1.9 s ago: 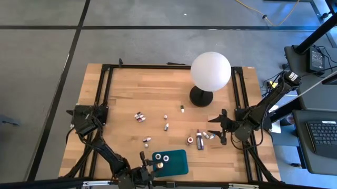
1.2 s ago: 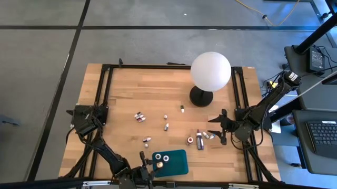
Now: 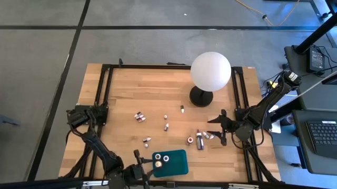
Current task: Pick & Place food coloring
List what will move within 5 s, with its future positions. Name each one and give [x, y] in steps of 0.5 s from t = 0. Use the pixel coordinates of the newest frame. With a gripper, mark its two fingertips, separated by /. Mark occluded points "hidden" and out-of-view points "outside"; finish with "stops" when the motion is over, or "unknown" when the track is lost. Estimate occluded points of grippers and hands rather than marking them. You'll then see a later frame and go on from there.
large red coloring bottle: [190, 140] [190, 140] [190, 140] [190, 140] [190, 140] [189, 141] [181, 164] [167, 170] [167, 165] stops
robot's right gripper: [207, 131]/[207, 122] [205, 137]/[205, 127] [196, 141]/[196, 131] [189, 144]/[189, 135] [189, 143]/[189, 136] [188, 143]/[187, 139] [180, 167]/[178, 162] [167, 173]/[166, 168] [166, 167]/[165, 162] [167, 168]/[165, 160] [165, 167]/[163, 159]

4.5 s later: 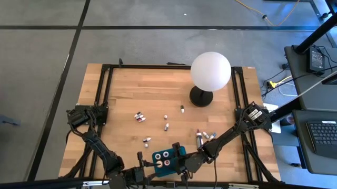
large purple coloring bottle: [200, 140] [200, 140] [200, 140] [200, 140] [201, 142] [202, 143] [202, 144] [204, 144] [204, 143] [194, 146] [182, 161]
robot's left gripper: [161, 165]/[162, 172] [161, 165]/[162, 172] [161, 169]/[162, 175] [162, 167]/[163, 174] [161, 168]/[162, 175] [161, 168]/[162, 175] [161, 168]/[162, 175] [160, 169]/[161, 176] [160, 169]/[161, 176] [160, 170]/[161, 176] [159, 172]/[160, 179]
robot's right gripper: [167, 168]/[165, 160] [165, 167]/[163, 159] [187, 163]/[185, 154] [200, 133]/[205, 129] [198, 135]/[203, 131] [198, 137]/[202, 133] [199, 139]/[204, 135] [202, 140]/[207, 137] [202, 139]/[205, 136] [185, 137]/[186, 132] [179, 169]/[178, 163]

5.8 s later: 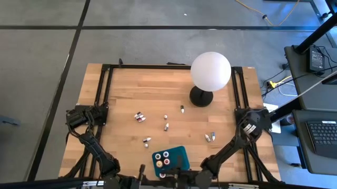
robot's left gripper: [157, 188]/outside [157, 188]/outside [157, 188]/outside [157, 188]/outside [157, 188]/outside [157, 188]/outside [158, 185]/outside [162, 149]/[163, 155] [170, 123]/[171, 129] [174, 108]/[176, 113] [174, 106]/[176, 110]
robot's right gripper: [160, 178]/[160, 173] [158, 177]/[158, 173] [157, 176]/[157, 171] [157, 178]/[157, 172] [157, 176]/[157, 170] [159, 186]/[158, 179] [191, 177]/[189, 170] [202, 151]/[202, 145] [205, 141]/[205, 136] [204, 144]/[203, 138] [208, 143]/[206, 137]

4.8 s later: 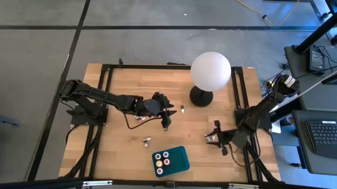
small white-capped bottle: hidden hidden hidden hidden hidden hidden hidden hidden [180, 136] [183, 150] hidden
robot's left gripper: [174, 106]/[176, 111] [174, 106]/[177, 113] [170, 109]/[174, 116] [166, 113]/[170, 119] [164, 113]/[167, 119] [165, 115]/[166, 117] [165, 115]/[166, 117] [167, 114]/[167, 115] [178, 136]/[178, 137] [183, 150]/[183, 151] [181, 153]/[181, 155]
robot's right gripper: [206, 143]/[205, 137] [209, 143]/[207, 137] [209, 143]/[207, 137] [208, 140]/[206, 134] [207, 139]/[206, 134] [207, 139]/[206, 133] [207, 139]/[206, 133] [207, 139]/[206, 133] [207, 137]/[206, 131] [206, 133]/[205, 127] [206, 134]/[205, 128]

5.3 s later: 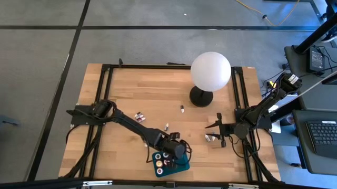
small blue bottle: [213, 136] [213, 136] [213, 136] [213, 136] [213, 136] [213, 136] [213, 138] [213, 140] [212, 141] [206, 142] [192, 148]
robot's left gripper: [181, 153]/[181, 155] [182, 150]/[182, 153] [182, 150]/[182, 153] [184, 142]/[184, 146] [177, 135]/[177, 138] [165, 129]/[165, 132] stops
robot's right gripper: [206, 134]/[205, 128] [206, 134]/[205, 128] [206, 134]/[205, 128] [205, 136]/[205, 131] [213, 137]/[215, 133] [212, 138]/[214, 134] [212, 137]/[216, 131] [211, 135]/[216, 129] [213, 135]/[217, 131] [212, 136]/[213, 134] [183, 150]/[183, 147]

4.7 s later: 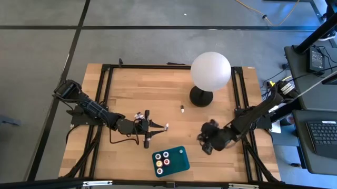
small blue bottle: [202, 142] [185, 152] [182, 156] [180, 159] stops
small gray bottle: hidden [207, 138] [207, 138] [207, 138] hidden hidden hidden hidden [183, 152] [179, 155] [179, 161]
robot's right gripper: [198, 139]/[198, 137] [180, 155]/[179, 152] [178, 159]/[178, 156] [179, 162]/[178, 157] [198, 147]/[200, 141] [206, 139]/[210, 135] [207, 141]/[210, 136] [205, 142]/[206, 140] [183, 153]/[183, 150] [179, 157]/[179, 154] [181, 163]/[180, 158]

